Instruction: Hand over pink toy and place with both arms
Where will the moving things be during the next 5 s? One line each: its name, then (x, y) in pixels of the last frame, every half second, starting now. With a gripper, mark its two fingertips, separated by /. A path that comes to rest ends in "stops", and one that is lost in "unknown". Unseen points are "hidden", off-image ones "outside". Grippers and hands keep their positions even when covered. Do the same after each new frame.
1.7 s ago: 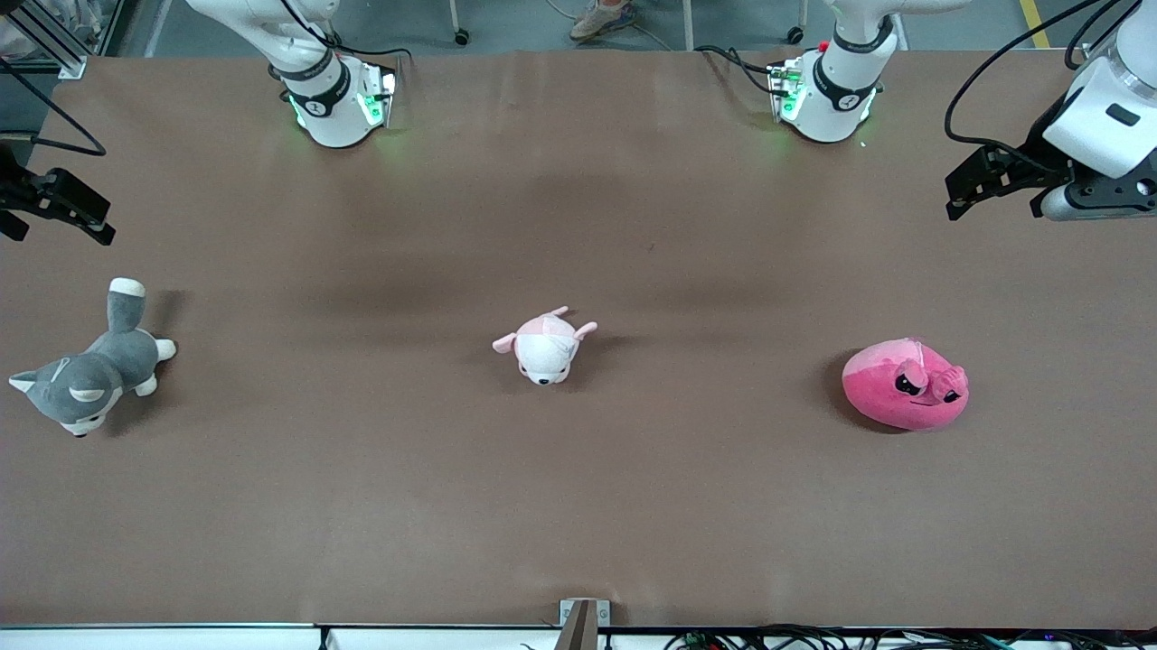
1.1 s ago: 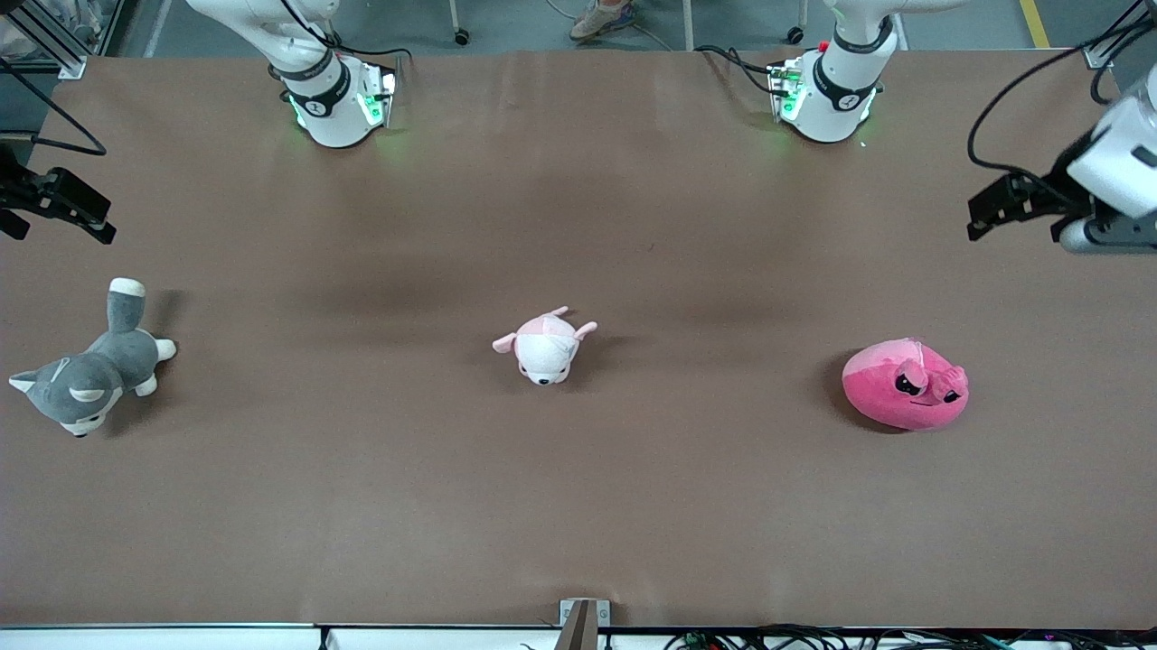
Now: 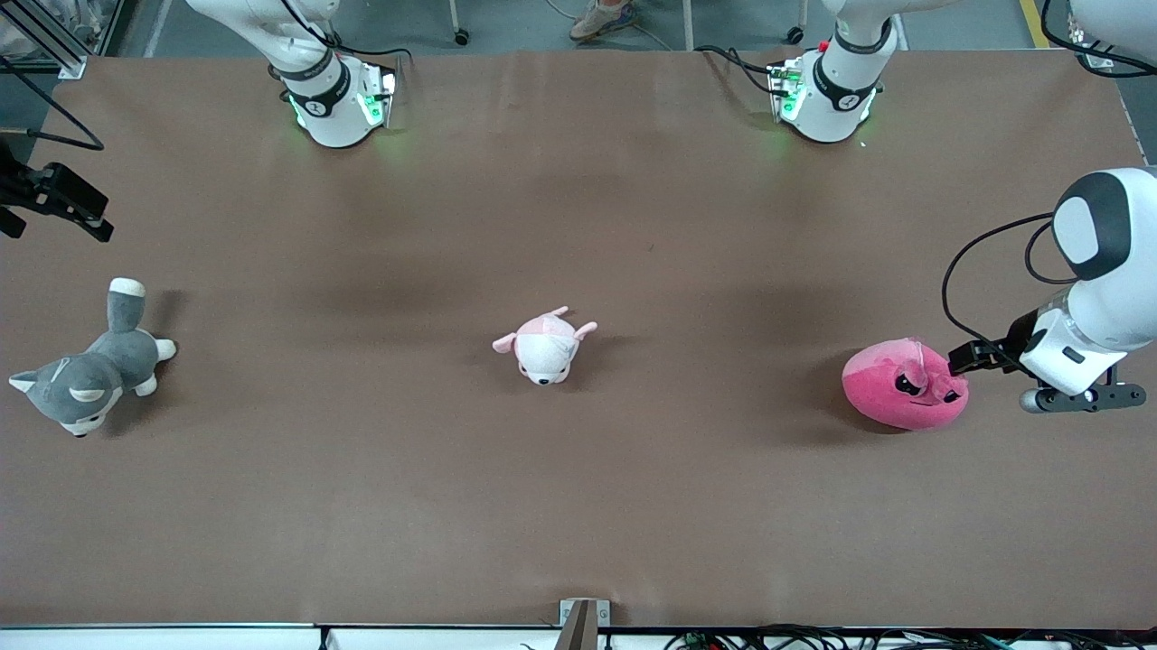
round bright pink plush toy: (906, 385) (906, 385) (906, 385) (906, 385) (905, 385) (881, 373) (804, 321) (681, 287) (557, 252) (518, 248) (498, 250)
robot's left gripper: (954, 371)/(1004, 368) (956, 381)/(996, 378) (947, 384)/(983, 382) (947, 383)/(969, 381) (951, 382)/(955, 381) (918, 352)/(922, 352) (848, 291)/(852, 291) (720, 216)/(724, 215) (575, 206)/(578, 204) (509, 213)/(512, 212) (490, 213)/(493, 212)
robot's right gripper: (24, 231)/(106, 235) (31, 228)/(111, 231) (31, 228)/(111, 231) (30, 228)/(111, 231) (40, 224)/(123, 224) (26, 207)/(113, 206) (94, 206)/(164, 192) (214, 216)/(252, 196) (337, 195)/(370, 173) (373, 188)/(404, 166) (401, 206)/(433, 186)

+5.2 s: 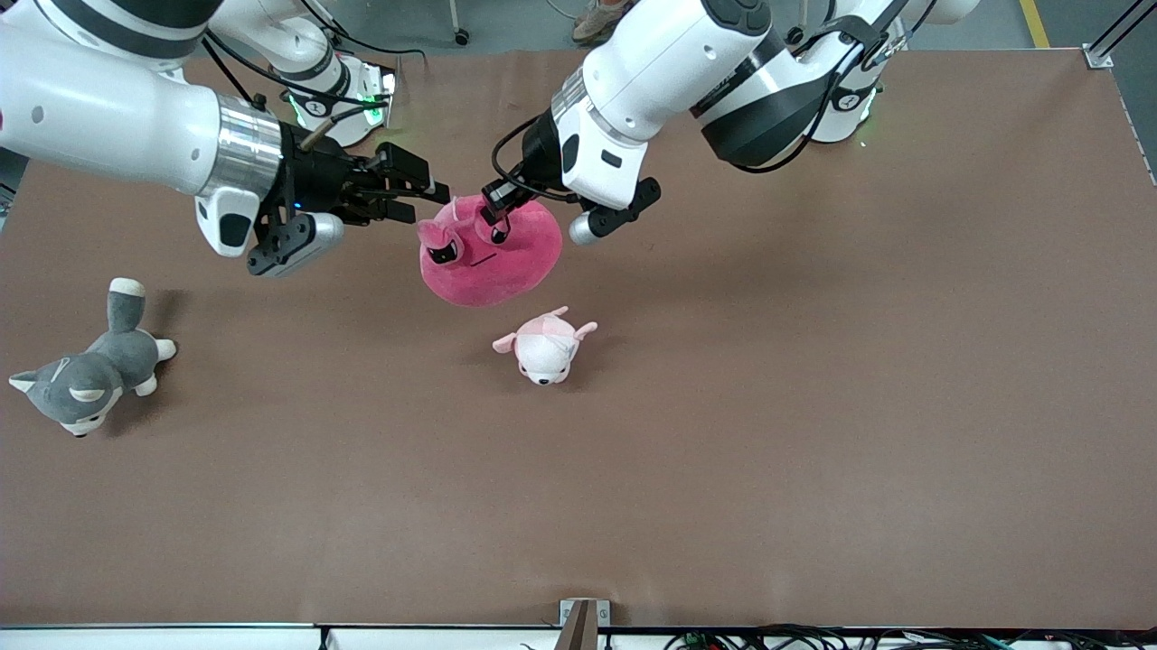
round bright pink plush toy: (490, 251) (490, 253) (491, 254) (494, 254) (497, 253) (449, 275) (348, 311) (294, 333) (283, 348) (277, 347) (299, 348)
robot's left gripper: (487, 216)/(490, 215) (486, 217)/(489, 215) (486, 217)/(489, 215) (486, 217)/(489, 216) (487, 220)/(491, 218) (518, 265)/(557, 244) (704, 347)/(762, 325) (887, 362)/(953, 349) (976, 304)/(1058, 293) (992, 252)/(1073, 243) (1008, 219)/(1086, 211)
robot's right gripper: (417, 212)/(449, 193) (412, 235)/(446, 219) (419, 240)/(453, 225) (430, 244)/(453, 234) (440, 241)/(445, 239) (440, 239)/(446, 237) (309, 288)/(314, 287) (231, 328)/(236, 328) (232, 335)/(236, 336) (240, 338)/(244, 338) (256, 341)/(259, 342)

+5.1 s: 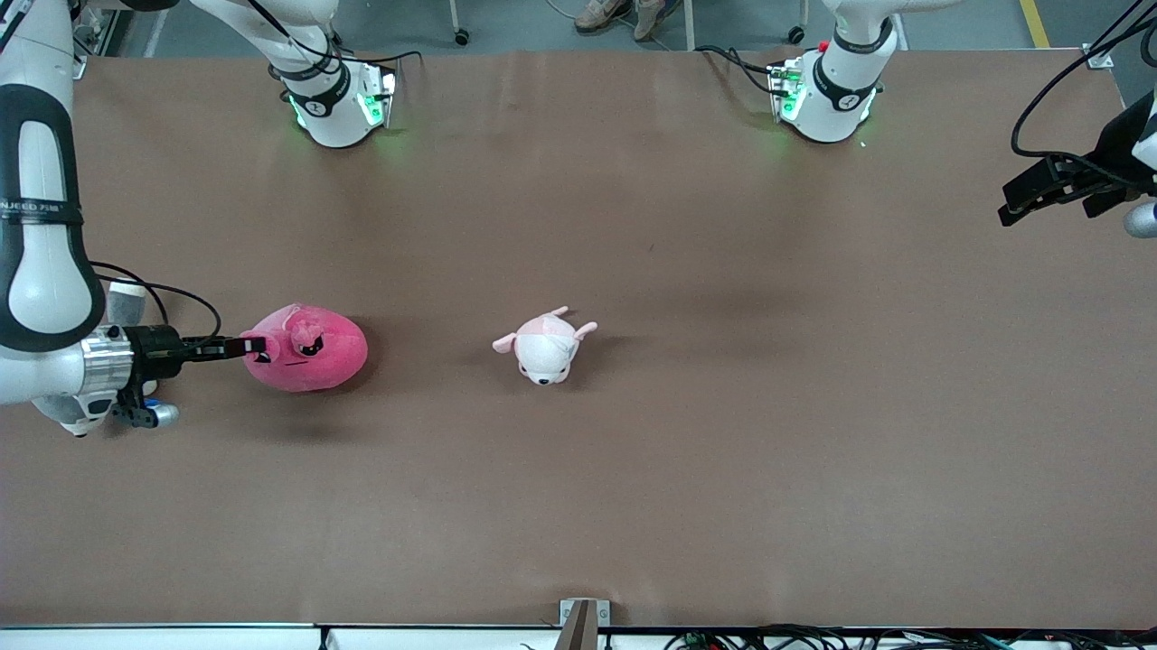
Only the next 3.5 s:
robot's left gripper: (1005, 220)/(1082, 212) (982, 218)/(1060, 213) (972, 213)/(1051, 211) (973, 205)/(1053, 202) (970, 207)/(1048, 204) (968, 211)/(1046, 209) (960, 212)/(1037, 210) (958, 211)/(1035, 210)
robot's right gripper: (260, 342)/(264, 342) (270, 344)/(273, 344) (272, 346)/(283, 347) (174, 367)/(210, 367) (65, 333)/(125, 333) outside/(40, 307) outside/(67, 281) outside/(76, 259)

